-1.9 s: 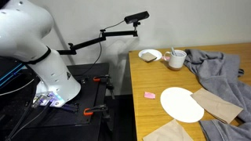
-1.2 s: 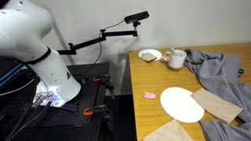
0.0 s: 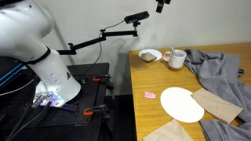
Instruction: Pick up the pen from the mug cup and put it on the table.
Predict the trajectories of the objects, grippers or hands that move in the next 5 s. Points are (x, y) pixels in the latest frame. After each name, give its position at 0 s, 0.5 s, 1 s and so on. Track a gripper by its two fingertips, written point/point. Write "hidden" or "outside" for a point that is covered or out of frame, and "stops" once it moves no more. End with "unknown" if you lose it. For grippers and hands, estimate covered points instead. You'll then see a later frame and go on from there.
gripper: (159, 12)/(167, 4) (168, 23)/(175, 16) (171, 34)/(178, 27) (173, 42)/(179, 35) (176, 48)/(180, 43) (178, 51)/(180, 47) (177, 54)/(180, 50) (176, 55)/(178, 51) (174, 55)/(176, 52) (172, 55)/(174, 52) (171, 54)/(173, 52)

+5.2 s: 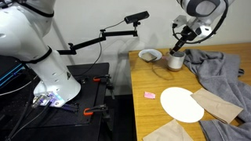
gray marker pen with red cap: (174, 58) (174, 57) (174, 46) (175, 33) (176, 32) (174, 38) (172, 48) (169, 58) (172, 69) (173, 73) (167, 80)
gripper: (171, 54)/(172, 52) (172, 53)/(173, 51) (171, 41)/(172, 40) (171, 27)/(172, 25) (170, 26)/(171, 25) (166, 33)/(167, 31) (164, 44)/(164, 41) (161, 55)/(162, 53) (165, 66)/(165, 64) (165, 71)/(166, 68) (164, 74)/(165, 69)

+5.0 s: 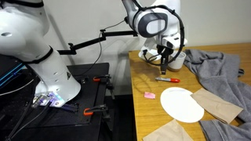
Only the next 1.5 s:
gripper: (164, 74)/(165, 69) (169, 69)/(172, 60) (168, 52)/(172, 44) (162, 34)/(167, 27)

